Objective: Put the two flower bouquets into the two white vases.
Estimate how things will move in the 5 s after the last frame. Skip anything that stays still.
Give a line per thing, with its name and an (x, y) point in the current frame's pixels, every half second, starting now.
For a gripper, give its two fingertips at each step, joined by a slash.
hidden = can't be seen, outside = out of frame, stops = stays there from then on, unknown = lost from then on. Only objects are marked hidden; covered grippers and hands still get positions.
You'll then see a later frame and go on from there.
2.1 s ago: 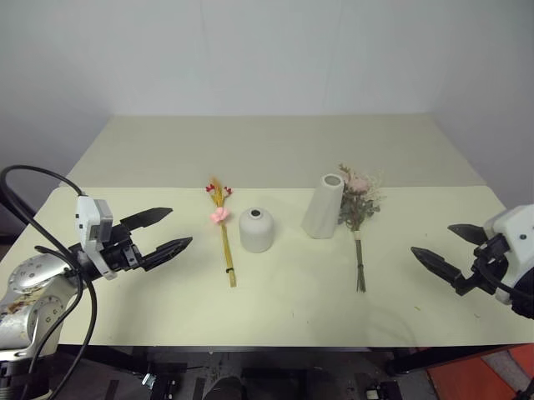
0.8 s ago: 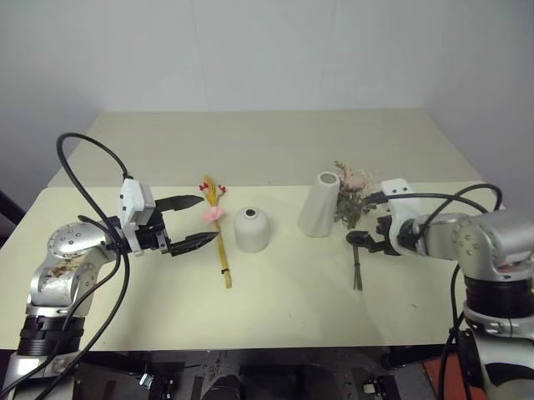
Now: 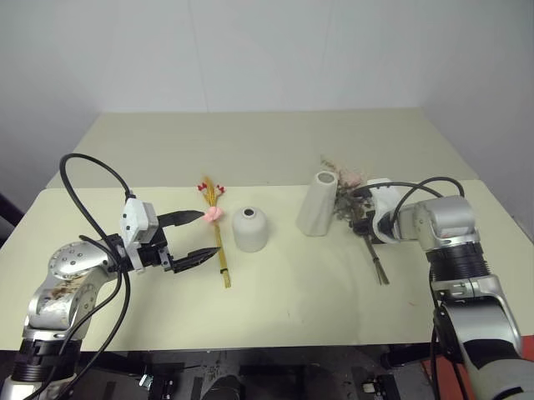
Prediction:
pink rose bouquet: (357, 210) (430, 88) (411, 44) (377, 53) (373, 60) (377, 63) (391, 61) (371, 61) (334, 88) (314, 118) (317, 122)
yellow wheat bouquet with red and pink flowers: (217, 227) (213, 226) (207, 227) (206, 227) (205, 227) (204, 227) (204, 227) (204, 227) (205, 227) (207, 227) (212, 228)
left gripper: (204, 213)/(220, 248) (204, 207)/(220, 241) (204, 209)/(220, 242) (202, 212)/(218, 244) (198, 213)/(216, 245) (197, 213)/(215, 244) (198, 211)/(216, 242) (199, 210)/(217, 241) (200, 209)/(219, 239) (196, 212)/(217, 239) (196, 225)/(213, 230)
right gripper: (354, 227)/(360, 229) (401, 111)/(409, 113) (380, 63)/(387, 66) (347, 77)/(353, 80) (340, 93)/(347, 96) (341, 97)/(348, 100) (352, 93)/(359, 96) (338, 97)/(345, 100) (312, 120)/(328, 120) (310, 162)/(342, 155) (338, 216)/(367, 194)

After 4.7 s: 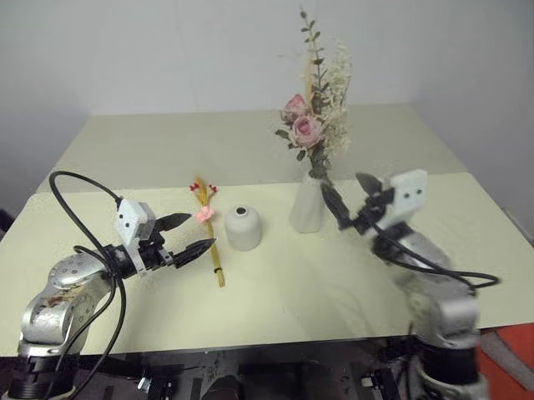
pink rose bouquet: (315, 118) (318, 125) (335, 124) (342, 123) (341, 123) (341, 123) (341, 123) (332, 123) stops
yellow wheat bouquet with red and pink flowers: (209, 227) (214, 228) (224, 225) (228, 223) (229, 221) (213, 171) (184, 90) (210, 64) (230, 82) (236, 86) (243, 91)
left gripper: (191, 215)/(216, 239) (199, 232)/(210, 223) (219, 222)/(226, 222) (231, 217)/(239, 220) (239, 217)/(245, 218) (224, 176)/(229, 175) (194, 106)/(198, 106) (219, 77)/(222, 80) (236, 109)/(240, 112) (242, 115)/(245, 119) (249, 118)/(251, 122)
right gripper: (321, 183)/(356, 173) (350, 238)/(374, 208) (348, 250)/(370, 216) (350, 251)/(372, 218) (351, 246)/(376, 216) (349, 247)/(376, 217) (345, 252)/(373, 219) (335, 253)/(367, 225) (328, 253)/(361, 225) (320, 255)/(352, 227) (320, 253)/(353, 227)

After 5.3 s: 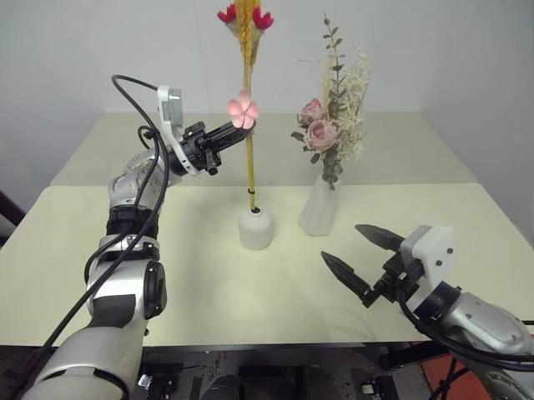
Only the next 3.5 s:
yellow wheat bouquet with red and pink flowers: (248, 95) (251, 103) (252, 113) (249, 124) (258, 125) (262, 128) (258, 149) (240, 192)
left gripper: (253, 121)/(255, 124) (256, 128)/(258, 132) (256, 137)/(258, 140) (253, 148)/(255, 151) (261, 148)/(263, 151) (264, 150)/(266, 153) (256, 163)/(258, 171) (210, 186)/(215, 206)

